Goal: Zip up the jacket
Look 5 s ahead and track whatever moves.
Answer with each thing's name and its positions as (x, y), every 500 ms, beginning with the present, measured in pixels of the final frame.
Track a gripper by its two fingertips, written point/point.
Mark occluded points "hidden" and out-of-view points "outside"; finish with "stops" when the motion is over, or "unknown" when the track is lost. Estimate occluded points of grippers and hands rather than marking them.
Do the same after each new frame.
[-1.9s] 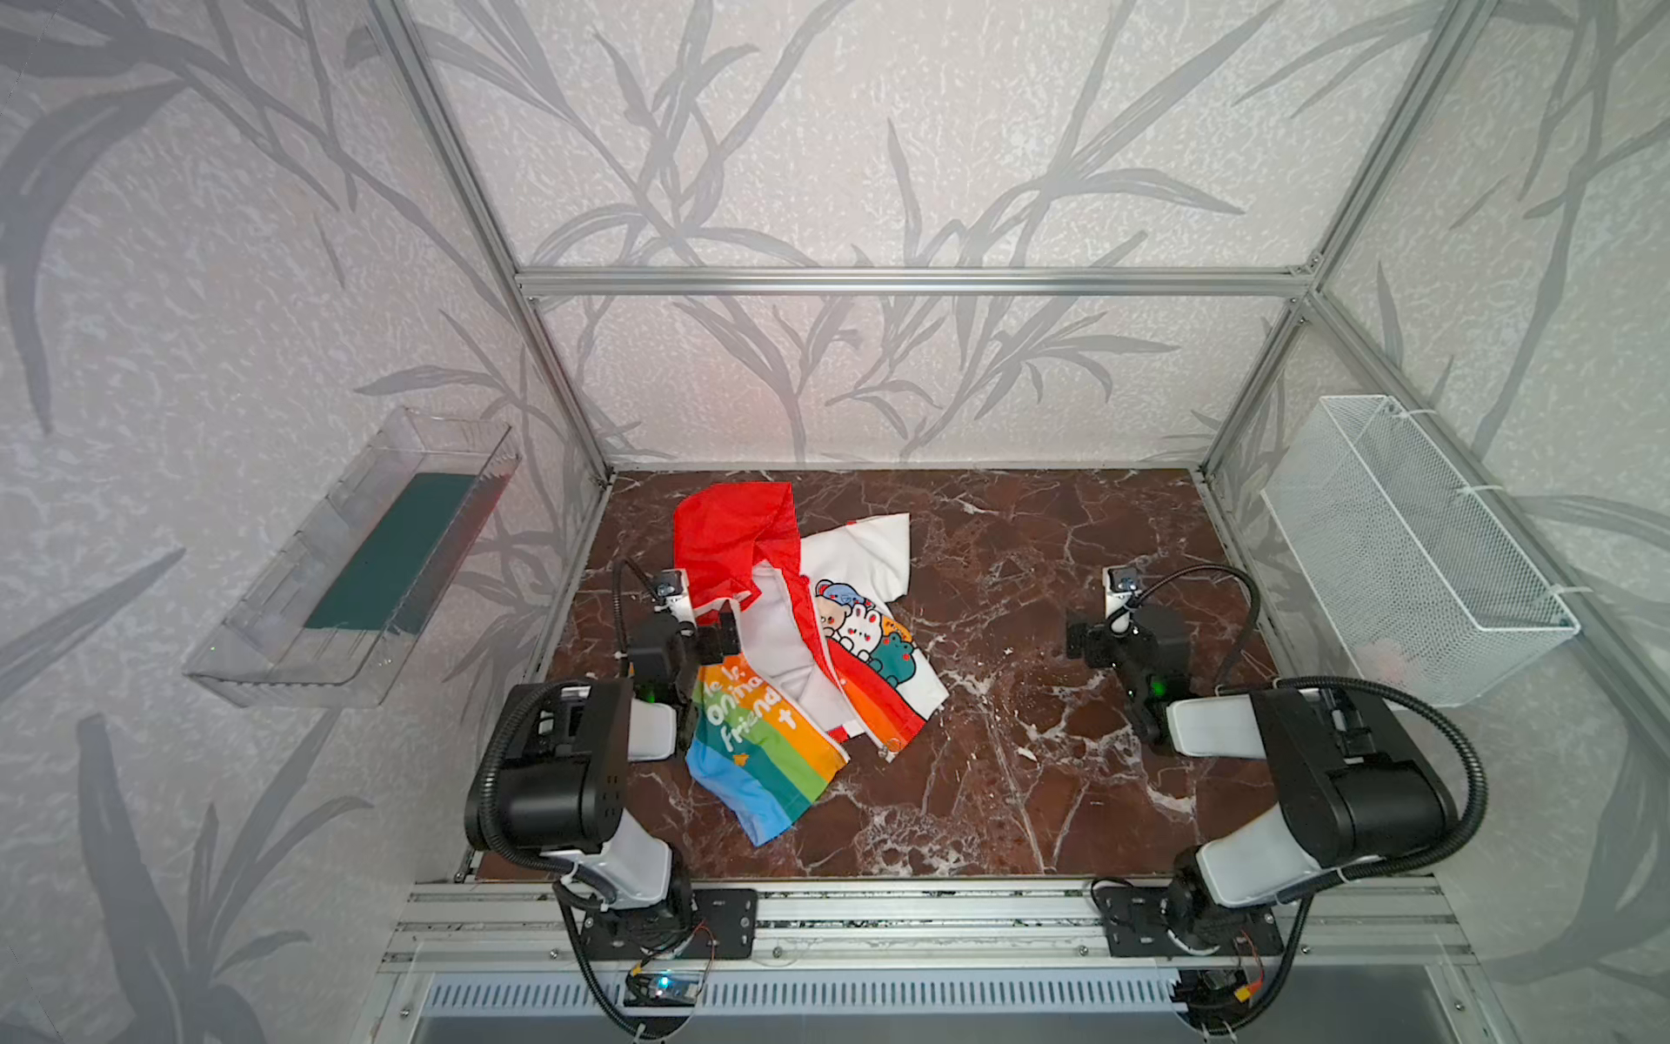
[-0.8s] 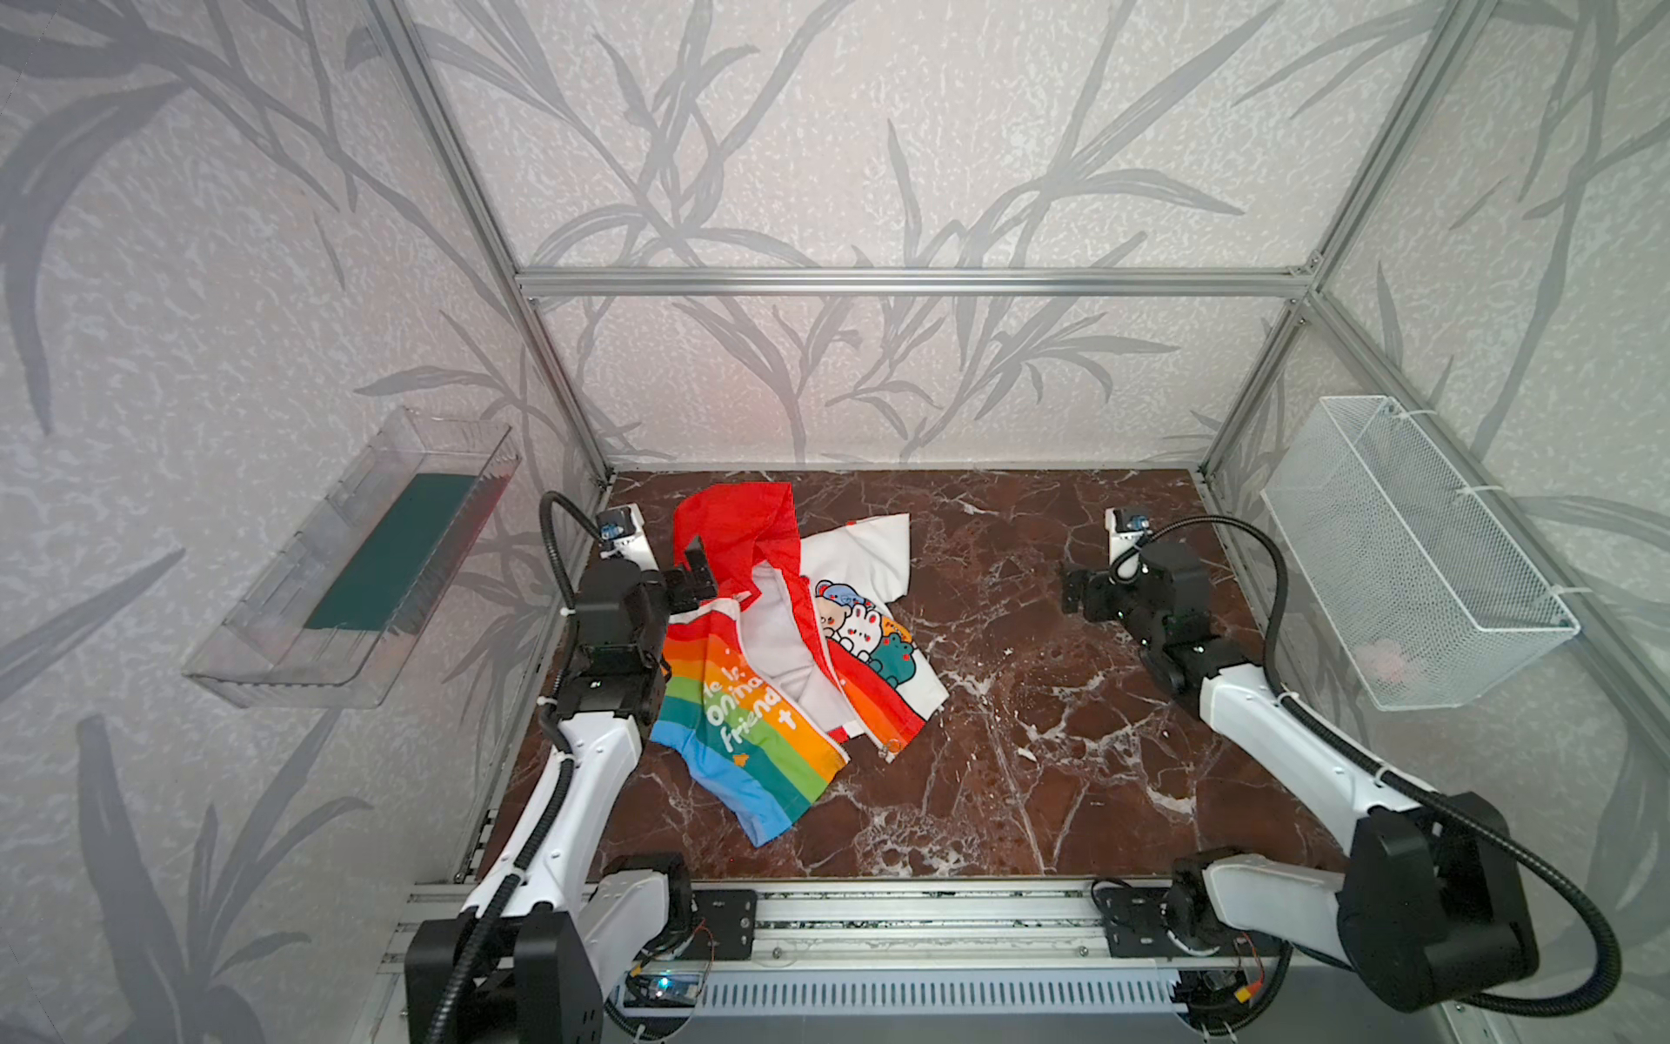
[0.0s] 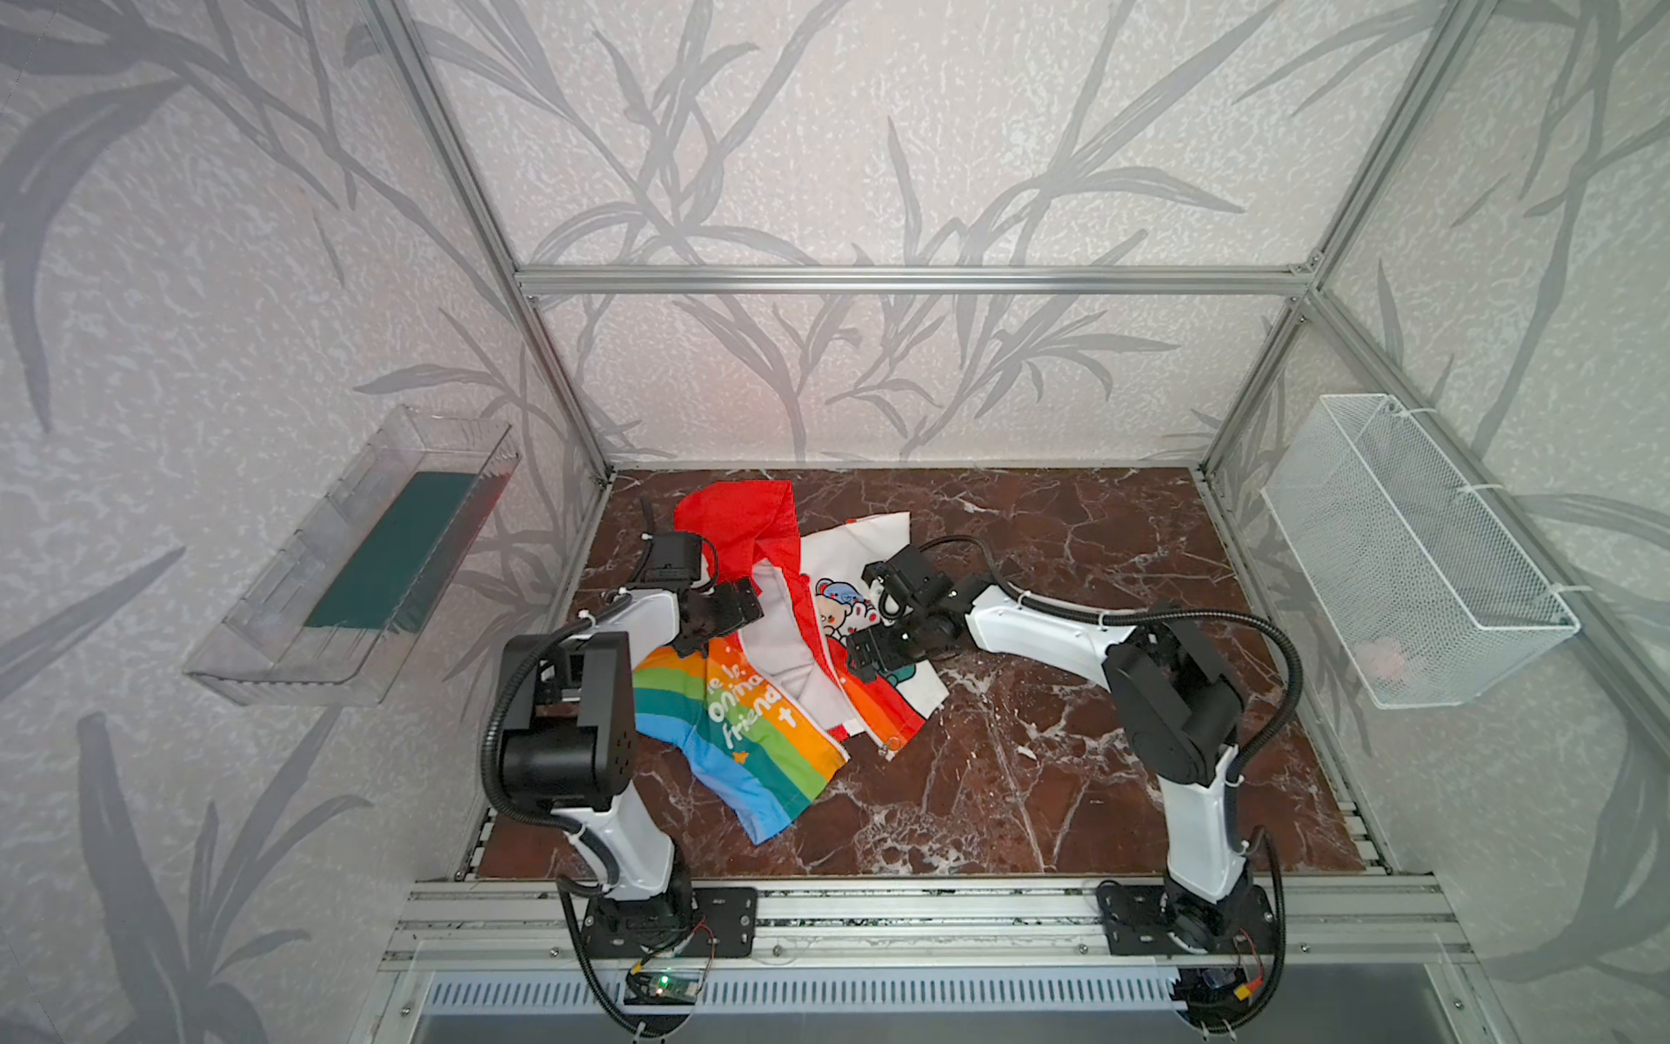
rainbow and white jacket with red hood: (785, 650) (853, 608) (916, 600) stops
robot's left gripper: (711, 629)/(761, 608) (794, 563)/(837, 551) (840, 546)/(887, 542) (803, 667)/(849, 649) (811, 679)/(856, 659) (808, 686)/(853, 665) (805, 683)/(850, 663) (800, 685)/(846, 664) (792, 691)/(836, 669) (806, 713)/(842, 684) (848, 722)/(878, 691)
robot's right gripper: (849, 667)/(901, 649) (927, 662)/(981, 663) (954, 669)/(1010, 669) (903, 707)/(941, 706) (876, 704)/(908, 708) (864, 698)/(884, 707) (860, 686)/(871, 695) (858, 681)/(870, 691) (856, 693)/(865, 699) (863, 696)/(864, 697) (858, 685)/(859, 686)

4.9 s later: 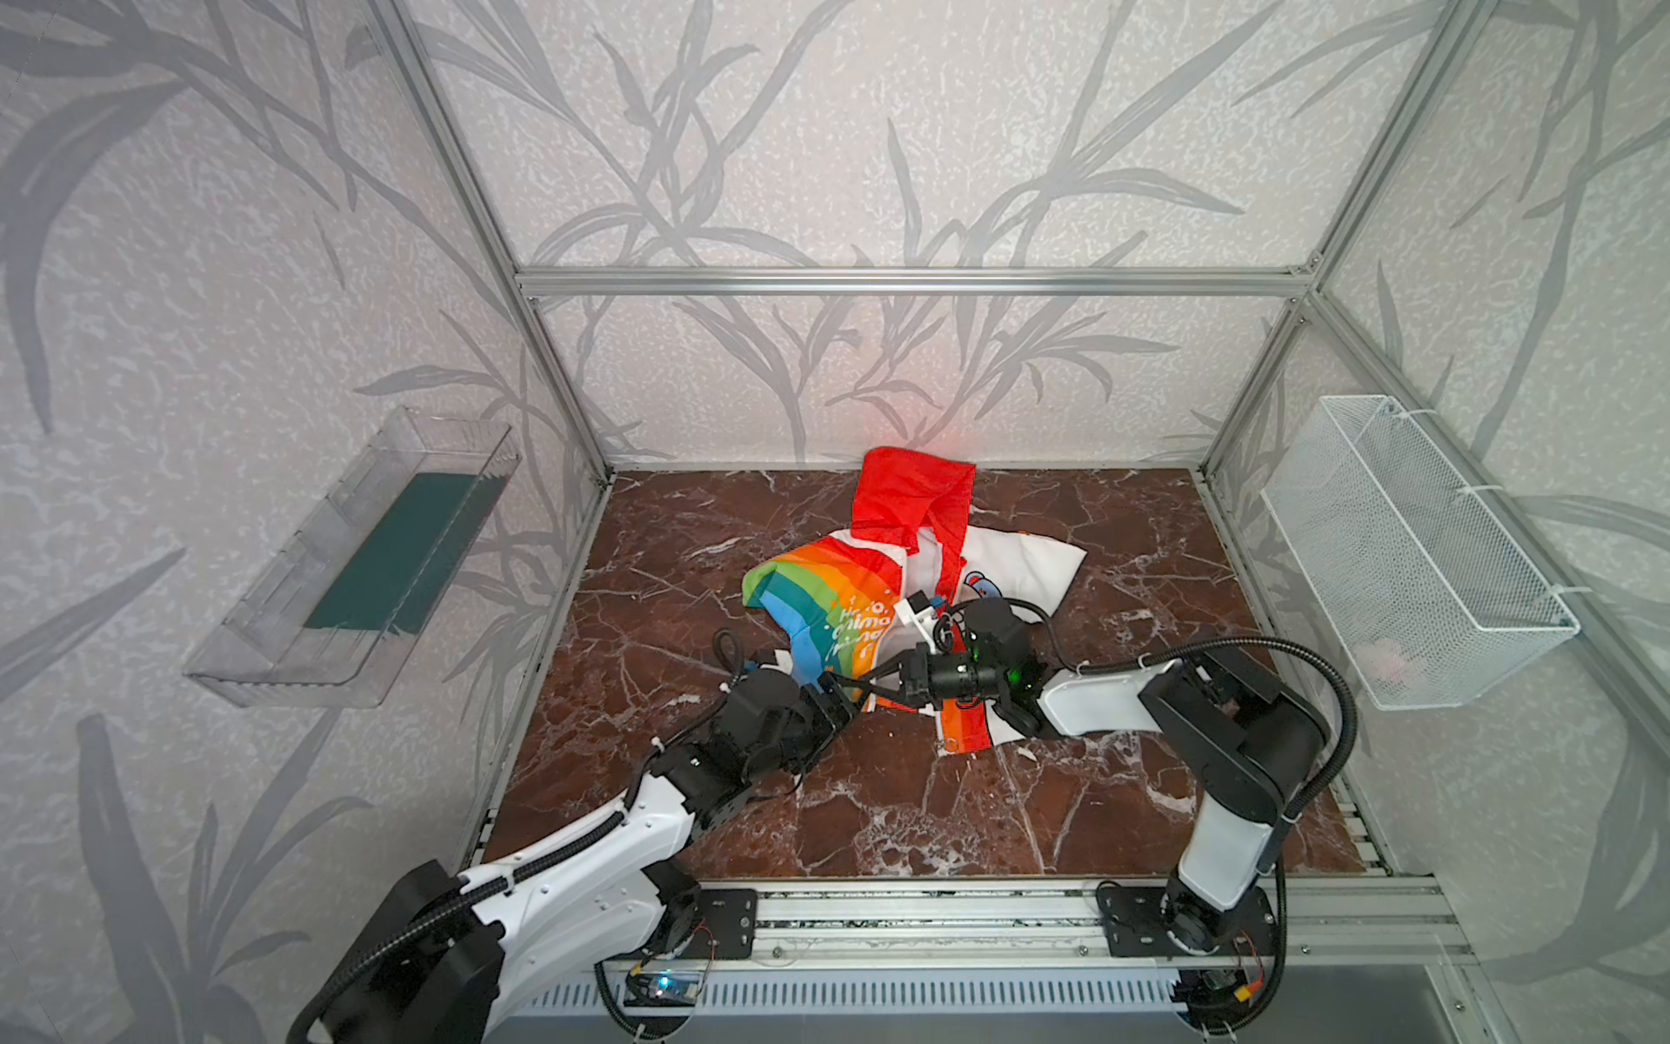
robot's left gripper: (840, 721)/(870, 690) (850, 719)/(875, 691) (858, 703)/(873, 684) (865, 695)/(870, 689) (865, 696)/(865, 696) (864, 698)/(864, 698) (862, 702)/(862, 702) stops

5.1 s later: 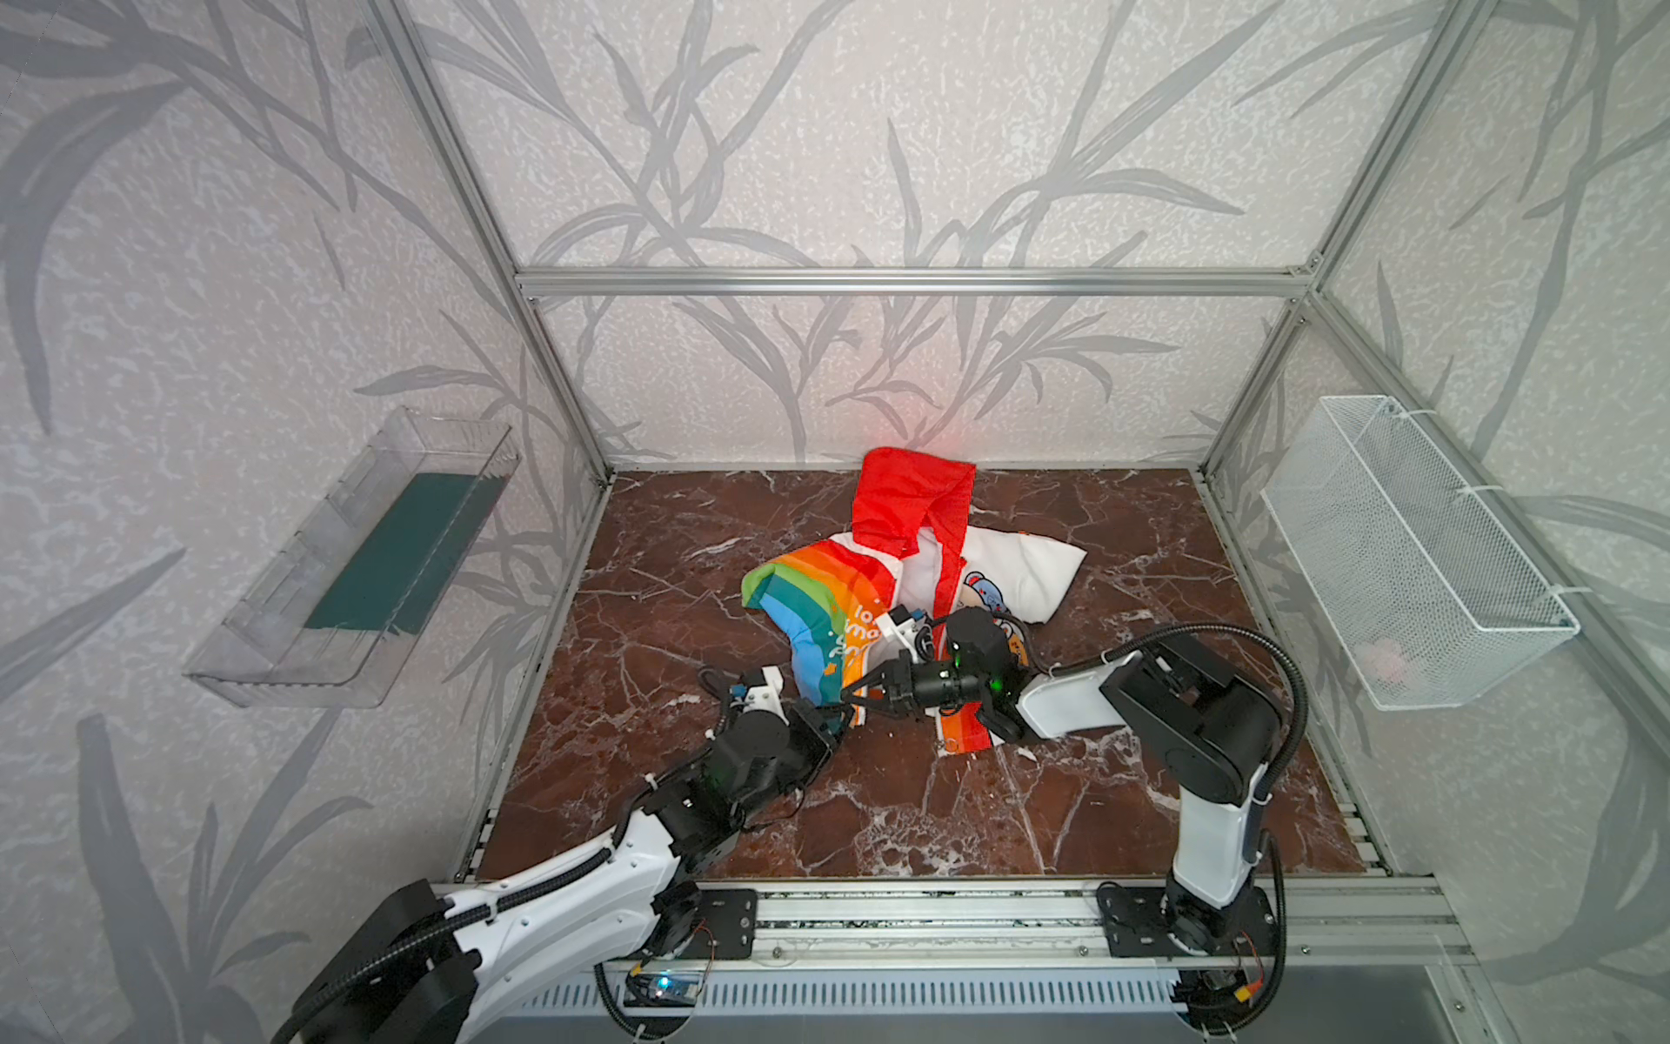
robot's left gripper: (853, 709)/(853, 709) (847, 718)/(858, 703) (849, 706)/(859, 688) (847, 695)/(854, 675) (846, 686)/(852, 667) (847, 678)/(851, 665) (843, 674)/(845, 665) (845, 672)/(845, 671) (845, 675)/(845, 675) (857, 683)/(857, 683) (855, 684)/(855, 684)
robot's right gripper: (841, 698)/(842, 699) (839, 686)/(840, 687) (837, 668)/(838, 669) (837, 659)/(837, 661) (837, 654)/(837, 656) (837, 648)/(837, 649) (837, 647)/(837, 649) (837, 648)/(837, 649) (868, 657)/(874, 677) (947, 747)/(985, 749) (962, 746)/(993, 742)

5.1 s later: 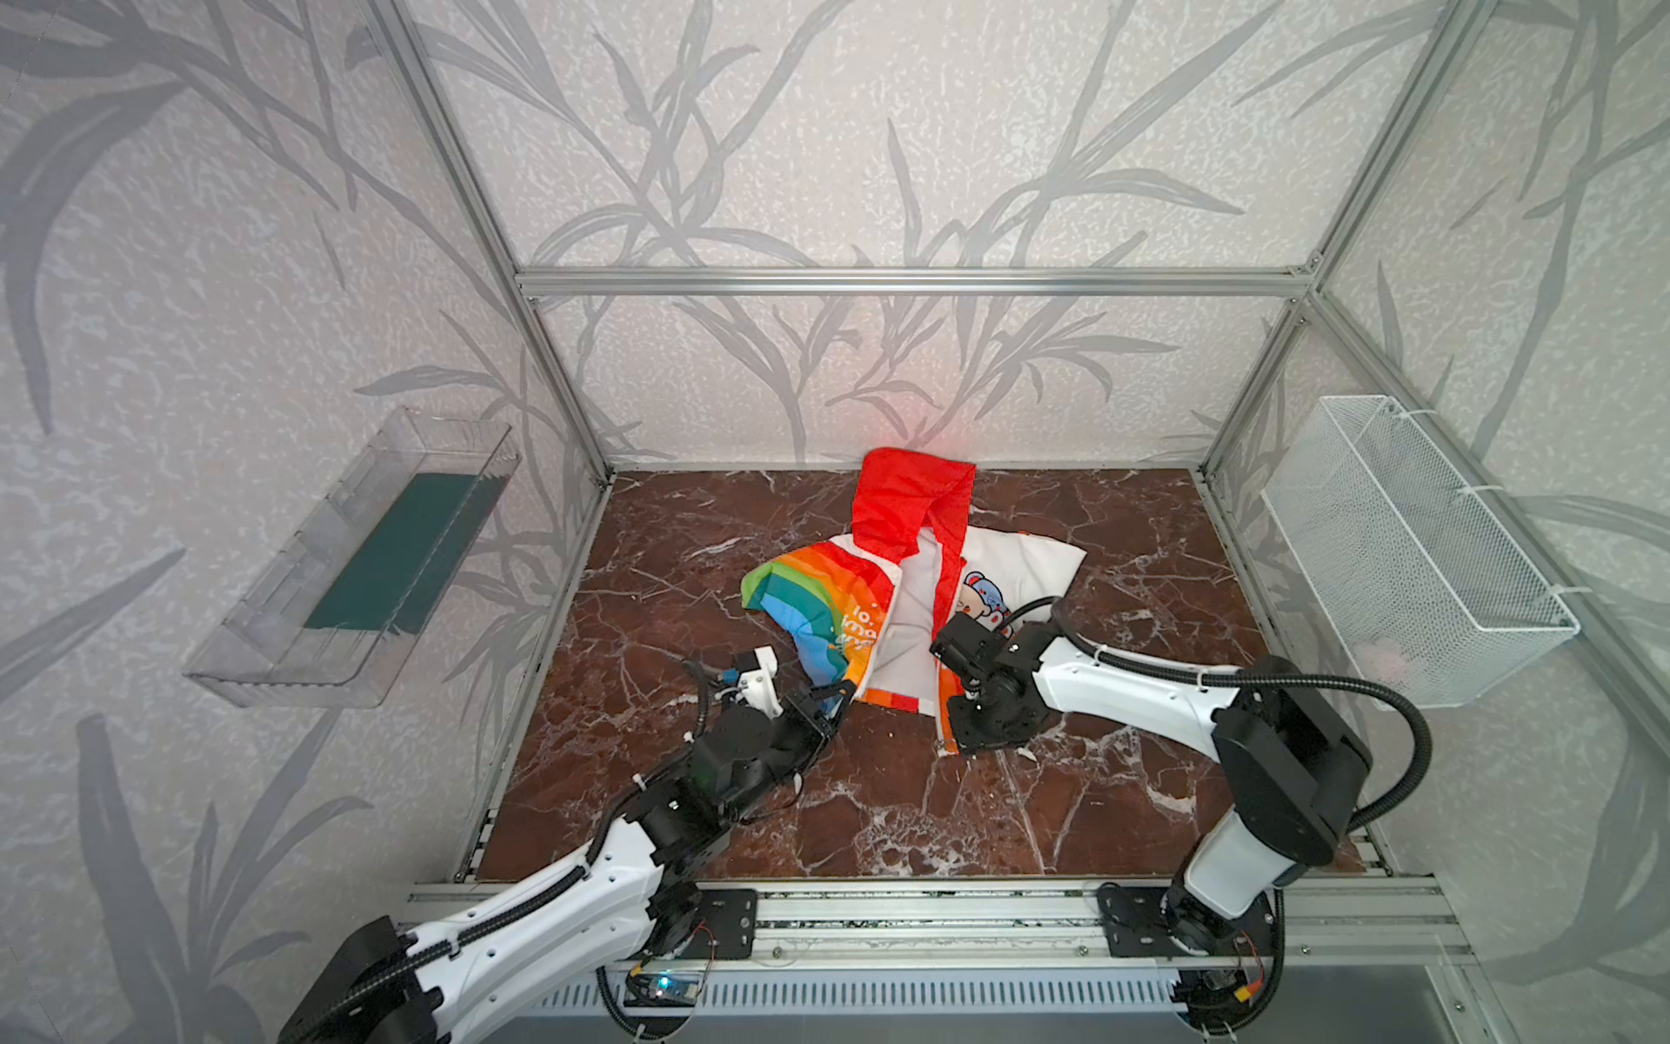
robot's left gripper: (853, 685)/(853, 685) (847, 687)/(847, 687) (842, 689)/(842, 689) (837, 690)/(837, 690) (841, 686)/(841, 686) (868, 582)/(868, 582) (870, 510)/(870, 510) (871, 414)/(871, 414) (863, 392)/(863, 392) (884, 417)/(884, 417) (896, 425)/(896, 425)
robot's right gripper: (959, 747)/(989, 742) (948, 742)/(976, 737) (948, 734)/(979, 734) (957, 737)/(976, 735) (954, 737)/(956, 737) (941, 632)/(942, 633) (962, 540)/(963, 540) (979, 473)/(980, 470) (956, 457)/(958, 454) (951, 455)/(954, 452) (968, 442)/(970, 440)

